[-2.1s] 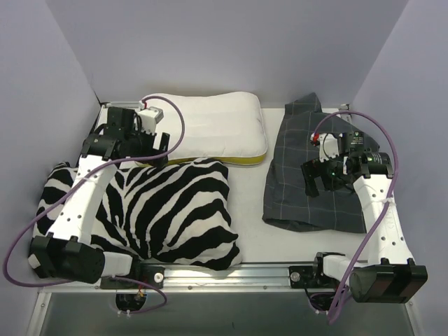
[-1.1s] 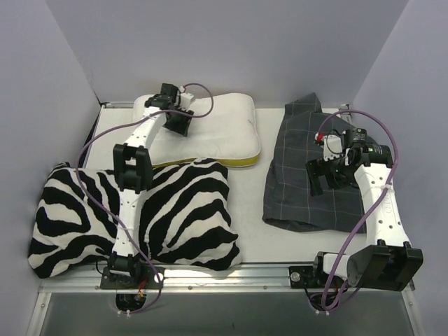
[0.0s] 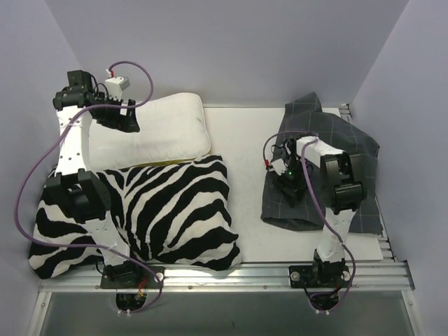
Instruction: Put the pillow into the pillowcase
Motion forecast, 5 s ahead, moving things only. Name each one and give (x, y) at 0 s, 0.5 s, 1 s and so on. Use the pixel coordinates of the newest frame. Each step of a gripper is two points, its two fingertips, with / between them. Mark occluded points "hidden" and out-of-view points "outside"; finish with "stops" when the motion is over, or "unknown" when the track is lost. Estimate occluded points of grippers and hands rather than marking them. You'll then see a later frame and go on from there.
dark grey checked pillowcase: (321, 172) (311, 167) (305, 166) (303, 166) (295, 167) (290, 169) (291, 172) (295, 191) (298, 203) (301, 192) (307, 172)
robot's left gripper: (120, 125)/(139, 130) (122, 148)/(142, 157) (134, 147)/(153, 159) (138, 150)/(156, 163) (133, 154)/(153, 167) (133, 153)/(152, 167) (133, 152)/(152, 166) (136, 152)/(155, 165) (139, 155)/(157, 167) (141, 151)/(160, 160) (162, 127)/(179, 137)
robot's right gripper: (292, 206)/(298, 201) (265, 141)/(266, 140) (303, 138)/(321, 129) (314, 199)/(320, 194) (269, 195)/(269, 195) (274, 149)/(286, 140) (322, 157)/(332, 152) (333, 191)/(333, 191) (292, 174)/(308, 168) (294, 170)/(305, 167) (299, 148)/(316, 142)

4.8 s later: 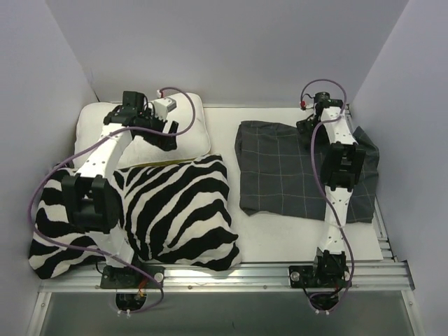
white pillow with yellow edge: (142, 133) (142, 133) (149, 135) (156, 136) (158, 136) (156, 136) (155, 136) (154, 135) (159, 136) stops
dark grey checked pillowcase: (307, 172) (307, 172) (312, 171) stops
robot's left gripper: (159, 138)/(176, 147) (168, 109)/(180, 123) (180, 140)/(180, 142) (193, 142)/(193, 142) (193, 138)/(193, 138) (190, 139)/(190, 139) (190, 139)/(190, 139) (183, 126)/(183, 126) (190, 129)/(196, 144) (195, 135)/(198, 146) (197, 133)/(197, 133)
robot's right gripper: (306, 148)/(322, 143) (273, 164)/(291, 157) (284, 184)/(299, 181) (296, 168)/(308, 166) (255, 166)/(262, 163) (254, 171)/(259, 169) (261, 169)/(261, 169) (292, 159)/(292, 159) (292, 174)/(292, 174) (293, 174)/(293, 174) (295, 171)/(295, 171)

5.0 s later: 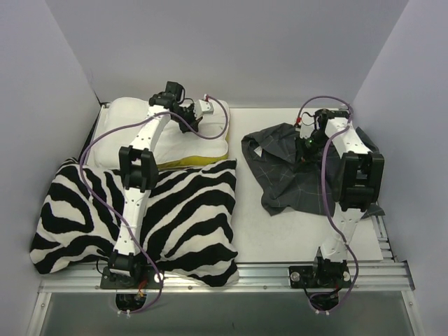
white pillow with yellow edge: (160, 134) (176, 125) (208, 151) (205, 148) (211, 149) (219, 143) (225, 132) (230, 140) stops
dark grey checked pillowcase: (314, 170) (314, 170) (316, 169) (317, 169) (320, 171) (320, 169) (320, 165) (325, 161) stops
robot's left gripper: (197, 130)/(197, 130) (204, 109)/(204, 109) (226, 148)/(226, 148) (229, 158)/(229, 158) (237, 151)/(237, 151) (250, 151)/(250, 151) (261, 135)/(262, 137) (240, 118)/(241, 138) (252, 159)/(245, 179) stops
robot's right gripper: (295, 171)/(295, 171) (296, 165)/(296, 165) (294, 152)/(294, 152) (294, 139)/(294, 139) (278, 153)/(278, 153) (281, 150)/(281, 150) (288, 144)/(288, 144) (289, 163)/(299, 166) (281, 182)/(288, 184) (282, 182)/(288, 184) (286, 182)/(290, 182)

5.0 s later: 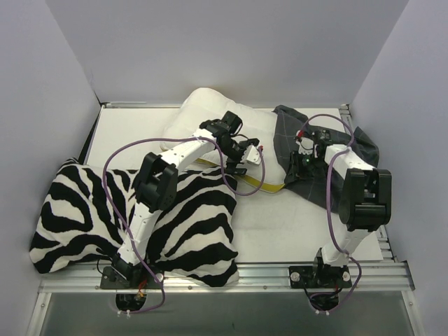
white pillow with yellow edge: (227, 141) (228, 141) (230, 141) (231, 142) (233, 143) (233, 146) (240, 146) (240, 146) (242, 147) (251, 144) (253, 143)
dark grey checked pillowcase: (326, 160) (327, 160) (327, 160) (326, 161) (326, 162) (325, 165) (325, 170) (325, 172) (326, 174) (334, 167) (336, 160)
robot's left gripper: (252, 158)/(244, 177) (252, 158)/(244, 177) (259, 168)/(258, 172) (271, 147)/(271, 147) (269, 164)/(268, 178) (246, 99)/(254, 118) (246, 143)/(250, 160) (243, 150)/(242, 169) (239, 161)/(233, 178) (261, 160)/(261, 161) (255, 159)/(255, 180)
robot's right gripper: (286, 182)/(290, 182) (289, 182)/(289, 182) (285, 181)/(285, 181) (282, 161)/(282, 161) (280, 165)/(280, 165) (280, 192)/(281, 192) (295, 132)/(308, 133) (286, 140)/(299, 141) (274, 165)/(287, 163) (298, 155)/(305, 157) (295, 184)/(314, 187)

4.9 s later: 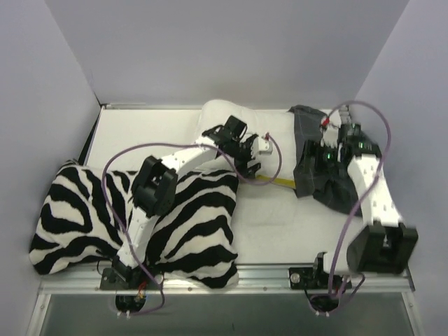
white pillow with yellow edge: (253, 144) (256, 139) (260, 135) (259, 136) (263, 136) (256, 156) (256, 159) (256, 160) (252, 161) (242, 167) (241, 168)
dark grey checked pillowcase: (336, 160) (337, 157) (339, 155) (339, 155) (339, 161) (333, 187) (334, 193) (334, 196) (332, 194) (328, 194) (325, 196)
robot's left gripper: (254, 157)/(255, 177) (258, 164)/(257, 172) (264, 158)/(264, 158) (266, 155)/(266, 155) (270, 156)/(270, 156) (253, 186)/(253, 190) (264, 132)/(266, 149) (256, 125)/(264, 142) (254, 127)/(262, 142) (253, 110)/(258, 129) (253, 127)/(252, 148)
robot's right gripper: (296, 170)/(312, 173) (296, 204)/(309, 209) (301, 192)/(315, 199) (303, 184)/(303, 184) (279, 160)/(279, 160) (271, 188)/(274, 190) (300, 133)/(308, 134) (303, 130)/(317, 132) (279, 142)/(279, 142) (269, 141)/(269, 141) (266, 143)/(266, 143)

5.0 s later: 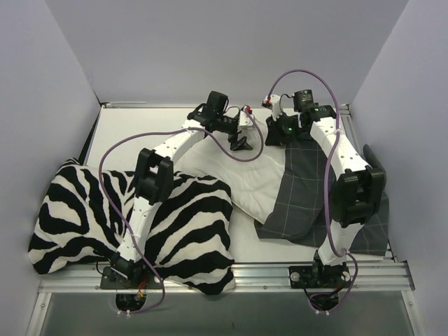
white pillow with yellow edge: (241, 168) (239, 166) (237, 164) (239, 164) (242, 164) (242, 164) (236, 160) (234, 157) (233, 153) (233, 148) (237, 148)
dark grey checked pillowcase: (325, 196) (322, 197) (319, 197) (321, 197) (324, 196) (324, 195) (319, 183) (320, 180) (315, 168) (314, 159) (316, 156)
robot's left gripper: (254, 127)/(252, 148) (253, 121)/(252, 144) (258, 132)/(257, 137) (254, 135)/(254, 135) (253, 136)/(253, 136) (254, 135)/(254, 135) (250, 131)/(250, 131) (247, 128)/(247, 128) (246, 122)/(246, 122) (240, 107)/(245, 123) (237, 141)/(237, 164)
robot's right gripper: (265, 143)/(265, 143) (262, 146)/(262, 146) (258, 149)/(258, 149) (277, 125)/(291, 117) (297, 142)/(310, 138) (295, 134)/(295, 134) (266, 121)/(266, 121) (273, 119)/(273, 119) (256, 106)/(256, 106) (252, 99)/(264, 103) (278, 145)/(290, 146)

